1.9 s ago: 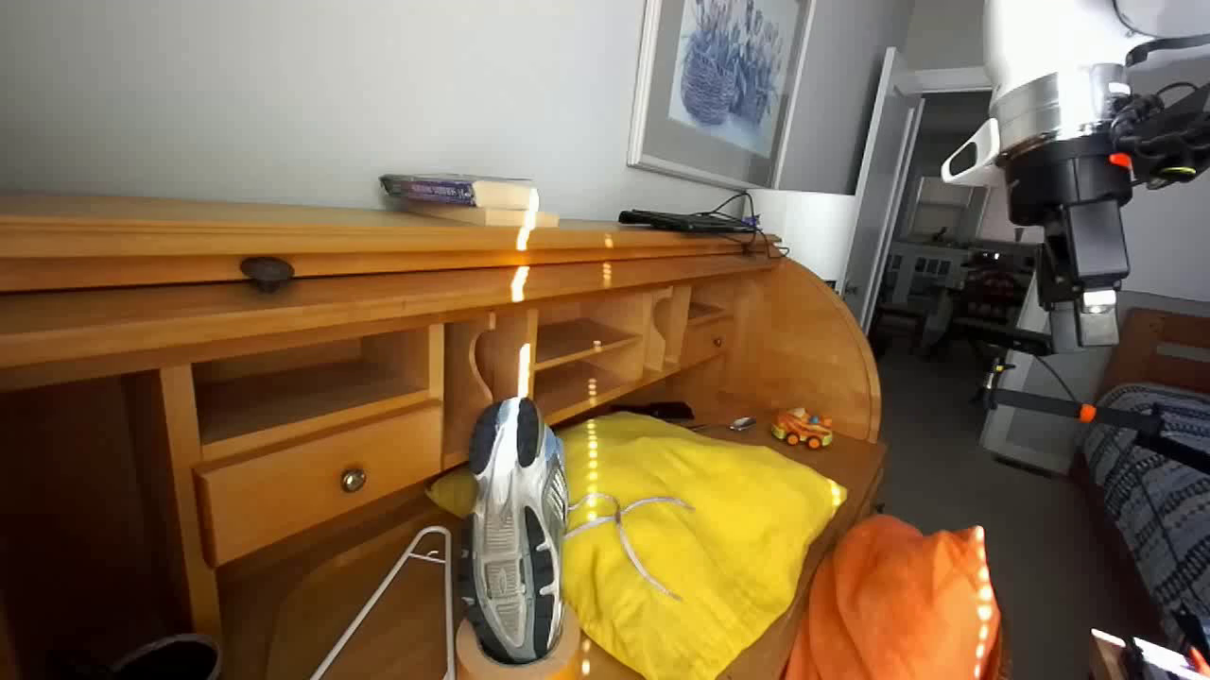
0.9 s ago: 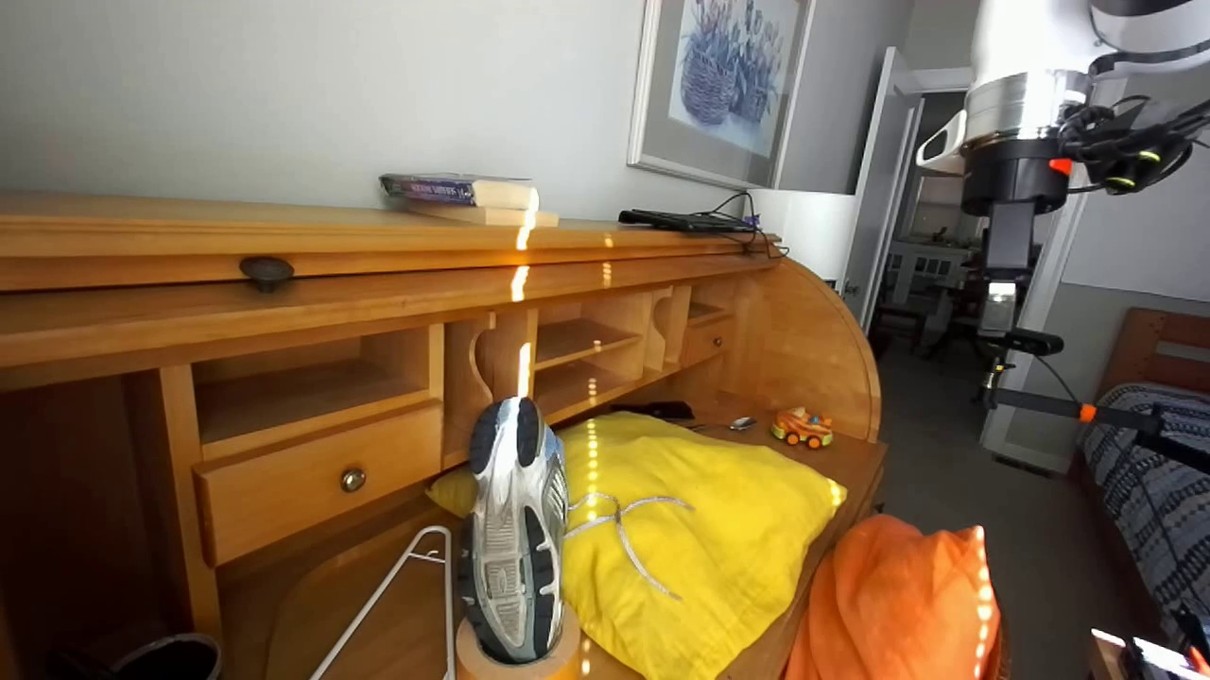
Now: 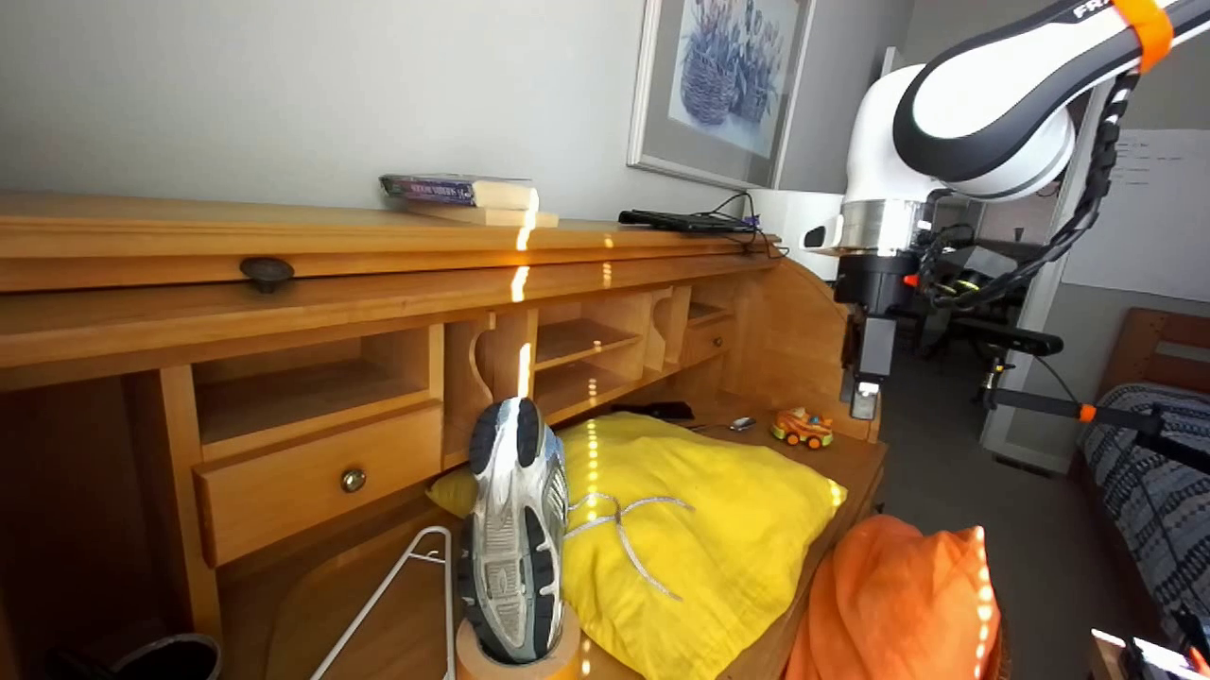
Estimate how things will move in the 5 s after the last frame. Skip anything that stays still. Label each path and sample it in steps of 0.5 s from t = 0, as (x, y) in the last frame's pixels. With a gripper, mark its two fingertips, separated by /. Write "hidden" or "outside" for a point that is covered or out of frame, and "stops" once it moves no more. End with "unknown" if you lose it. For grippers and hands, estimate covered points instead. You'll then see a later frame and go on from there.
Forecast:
gripper: (850, 403)/(861, 419) (822, 423)/(833, 442) (817, 428)/(834, 449) (784, 464)/(815, 493) (734, 477)/(765, 514) (709, 490)/(740, 531) (691, 491)/(718, 532) (677, 501)/(699, 544) (674, 513)/(694, 556) (666, 524)/(682, 567) (662, 532)/(670, 573)

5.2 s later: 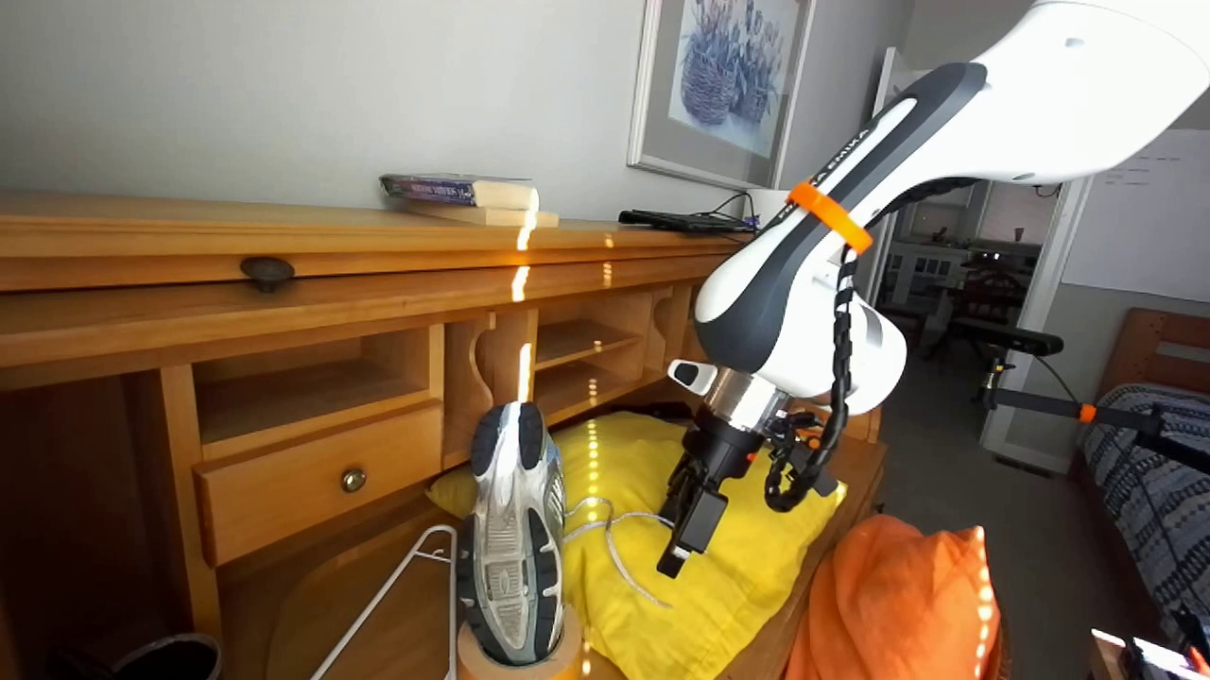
gripper: (662, 532)/(667, 573) (676, 521)/(678, 563) (689, 529)/(691, 573) (688, 531)/(691, 575) (683, 528)/(691, 575) (683, 525)/(692, 572) (679, 535)/(688, 583) (666, 533)/(665, 581) (661, 542)/(652, 590) stops

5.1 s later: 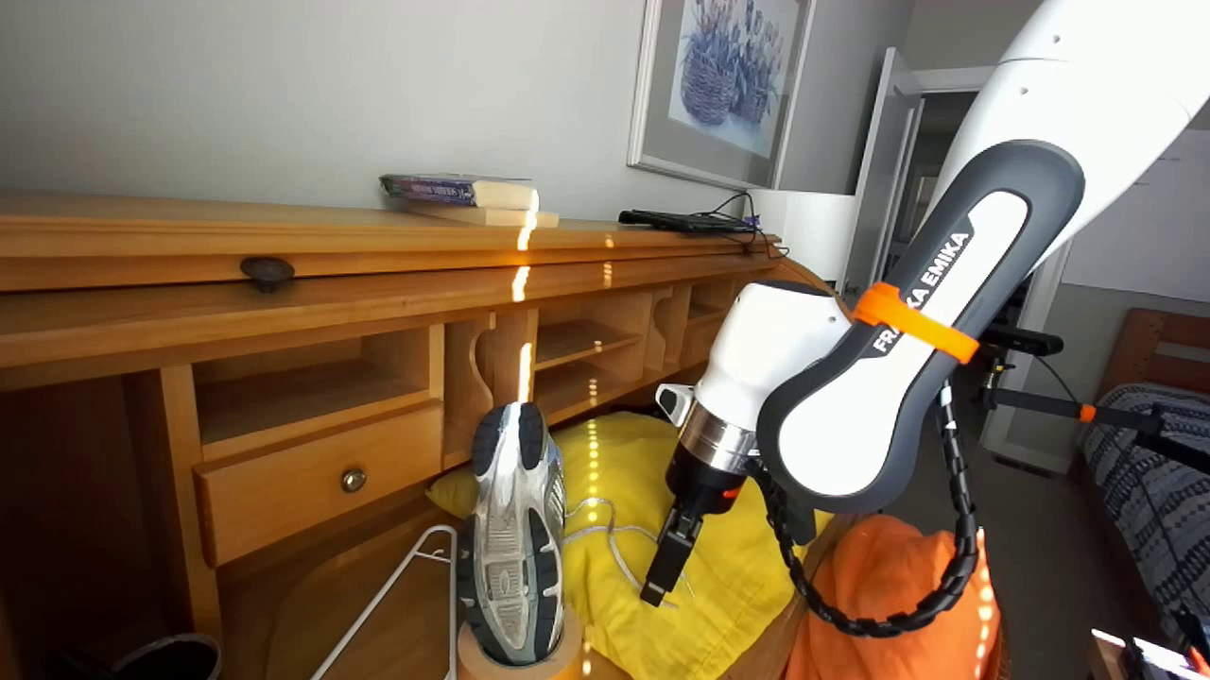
gripper: (668, 547)/(651, 598) (665, 549)/(647, 598) (659, 557)/(648, 585) (659, 555)/(643, 592) (654, 555)/(639, 589) (650, 554)/(637, 582) (650, 547)/(636, 575) (653, 536)/(632, 576) (648, 551)/(638, 571) (656, 547)/(640, 578) (655, 562)/(644, 583)

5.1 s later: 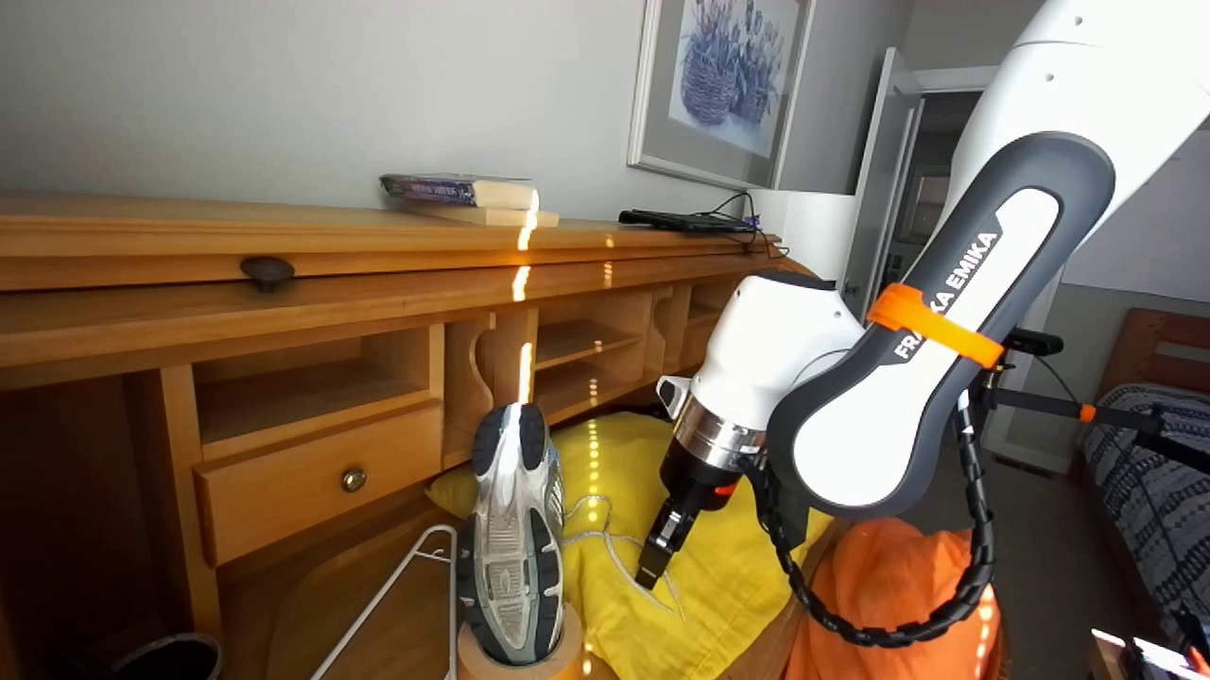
gripper: (655, 563)/(645, 583) (660, 569)/(647, 595) (658, 590)/(654, 597) (656, 593)/(655, 595) (647, 591)/(646, 593) (640, 579)/(639, 581) (636, 568)/(635, 570) (647, 581)/(646, 583) (639, 573)/(638, 575) (637, 553)/(636, 555) (654, 567)/(653, 569)

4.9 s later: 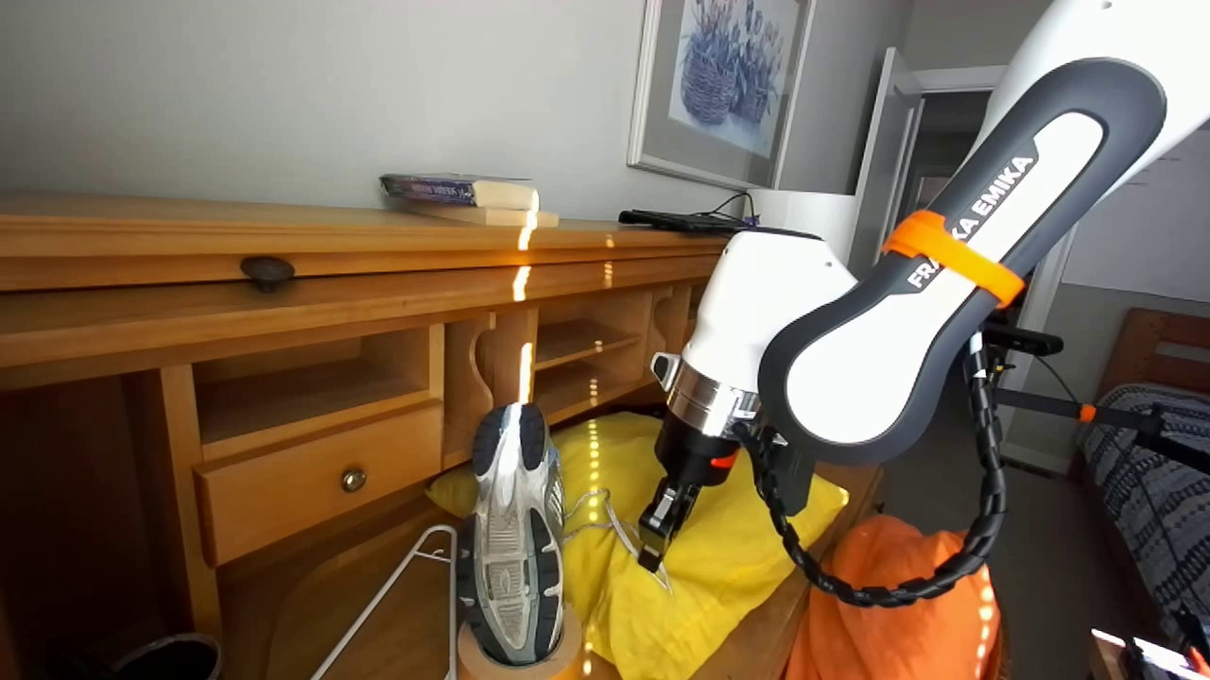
gripper: (650, 563)/(649, 565) (651, 562)/(650, 564) (642, 531)/(641, 532) (642, 518)/(641, 520) (674, 540)/(664, 556) (692, 556)/(684, 573) (698, 552)/(685, 597) (681, 564)/(670, 614) (662, 567)/(650, 614) (653, 572)/(641, 612) (649, 572)/(637, 607)

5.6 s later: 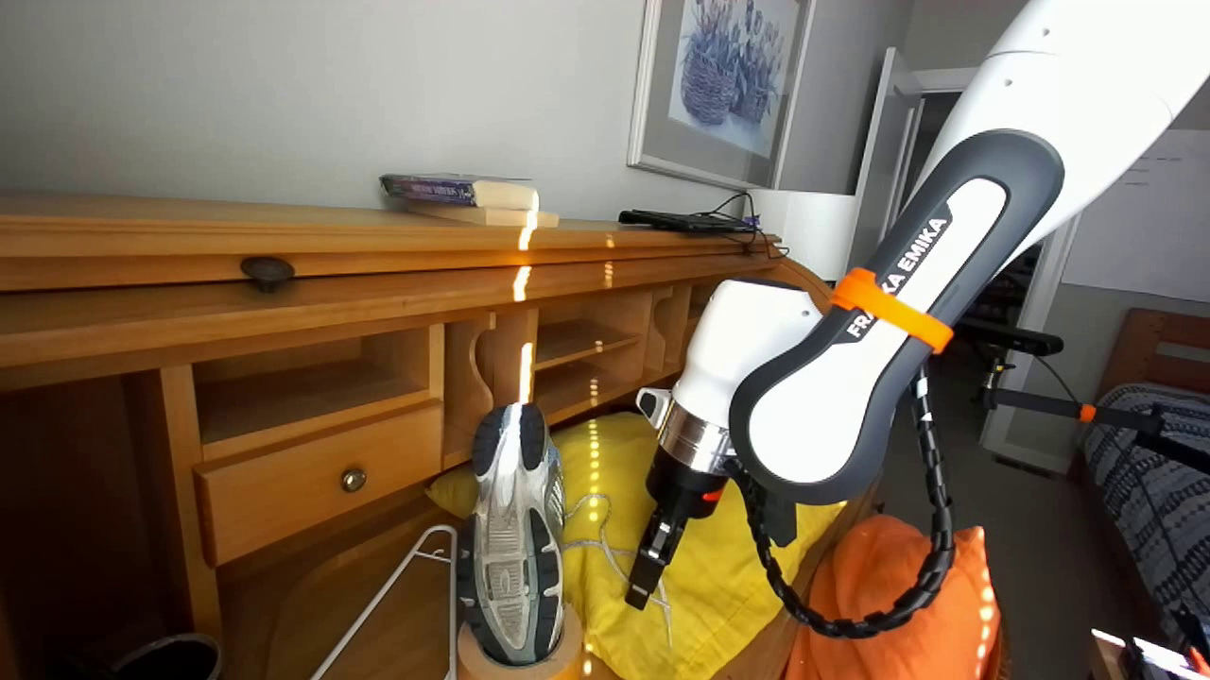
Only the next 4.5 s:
gripper: (645, 581)/(636, 603) (642, 586)/(637, 598) (640, 589)/(636, 598) (634, 591)/(631, 599) (628, 589)/(627, 590) (612, 579)/(611, 580) (610, 552)/(609, 553) (623, 518)/(623, 519) (617, 486)/(616, 487) (609, 467)/(608, 468)

